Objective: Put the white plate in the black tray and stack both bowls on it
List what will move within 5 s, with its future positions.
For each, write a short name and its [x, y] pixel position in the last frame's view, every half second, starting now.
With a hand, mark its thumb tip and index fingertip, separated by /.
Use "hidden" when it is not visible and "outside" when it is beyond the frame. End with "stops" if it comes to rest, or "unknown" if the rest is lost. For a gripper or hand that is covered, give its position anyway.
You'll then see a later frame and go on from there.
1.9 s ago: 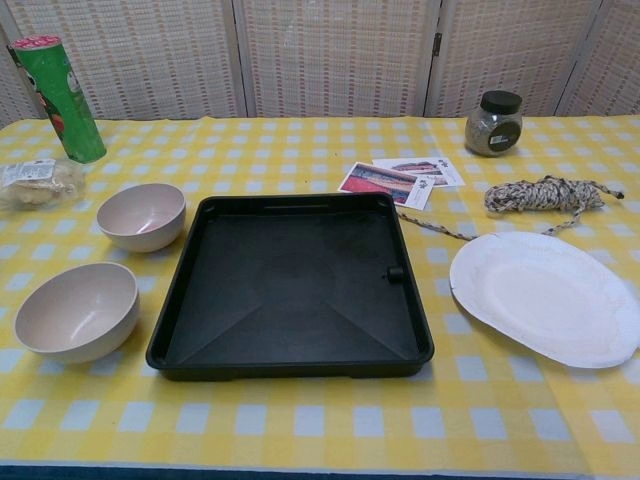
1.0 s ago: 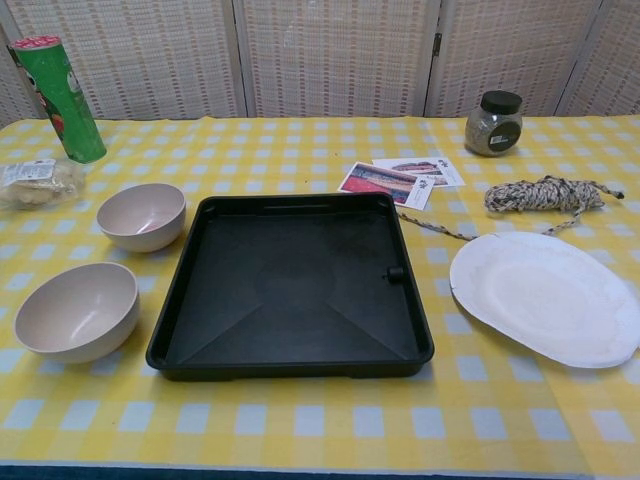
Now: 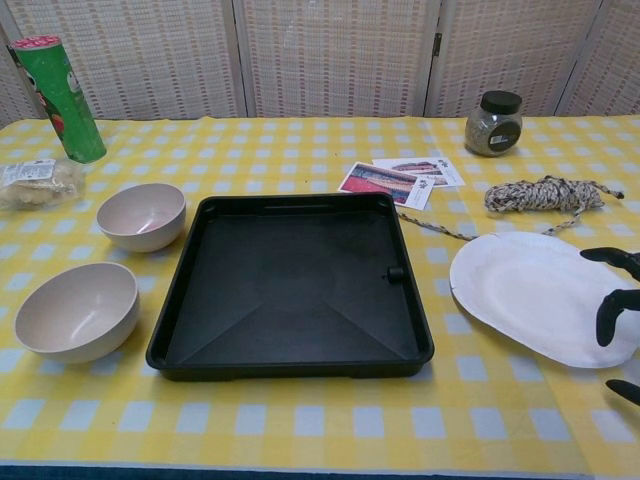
white paper plate: [547, 299] [547, 299] [548, 297] [551, 285] [555, 221] [478, 196] [369, 216] [293, 248] [294, 267] [296, 285] [296, 285]
right robot hand: [608, 383]/[603, 343] [596, 379]/[592, 345] [586, 369]/[583, 342] [588, 340]/[588, 329] [628, 250]/[629, 239] [540, 210]/[542, 199] [411, 227]/[411, 217] [323, 255]/[320, 245] [337, 301]/[335, 230] [402, 307]/[371, 197] outside

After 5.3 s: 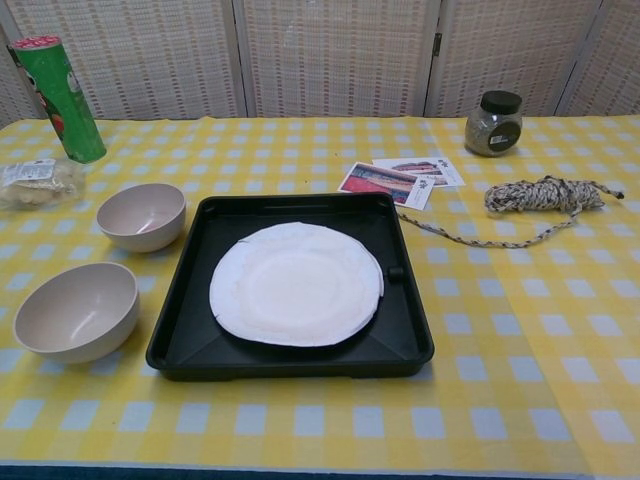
beige bowl: [78, 312] [78, 312] [78, 312] [78, 312] [78, 312] [83, 310] [94, 295] [107, 268] [142, 247] [234, 239] [286, 245]
left robot hand: outside outside [0, 360]/[15, 314] [21, 367]/[40, 323] [50, 369]/[70, 336] [64, 358]/[70, 341] [60, 351]/[55, 342] [75, 331]/[69, 322] [109, 311]/[103, 301] [197, 295]/[195, 285] [255, 296]/[255, 286]

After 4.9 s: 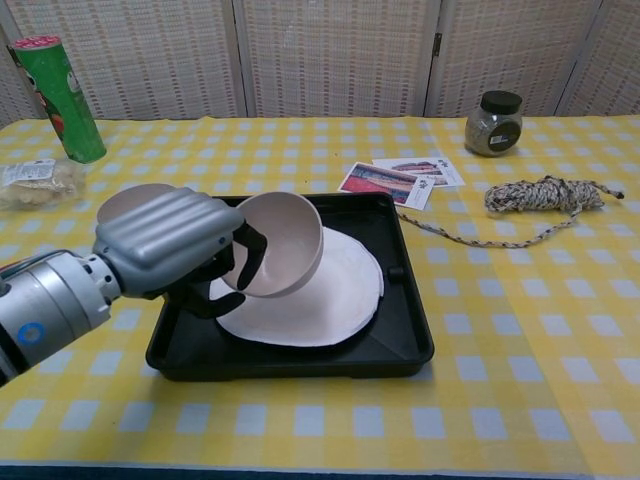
beige bowl: [272, 245] [309, 253] [315, 263] stops
beige bowl with pink stain: [142, 217] [142, 217] [142, 217] [142, 217] [142, 217] [142, 217] [146, 213] [165, 202] [214, 200] [293, 219] [306, 236]
left robot hand: [242, 297]/[241, 287] [275, 296]/[277, 288] [277, 285]/[286, 271] [220, 247]/[237, 224] [131, 222]/[146, 197] [121, 234]/[135, 211] [132, 243]/[140, 225] [144, 231]/[144, 220] [187, 234]/[187, 223] [259, 258]/[261, 246] [273, 272]/[276, 261]

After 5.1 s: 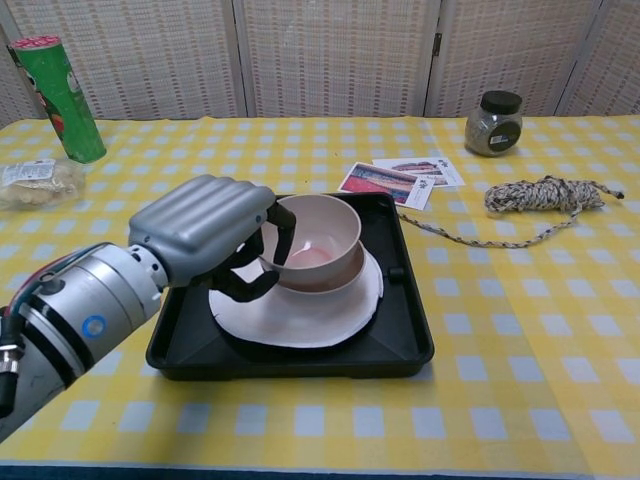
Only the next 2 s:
beige bowl with pink stain: [308, 240] [312, 248] [311, 257] stops
left robot hand: [276, 275]/[279, 264] [280, 281]/[282, 270] [278, 277]/[290, 258] [203, 223]/[231, 181] outside

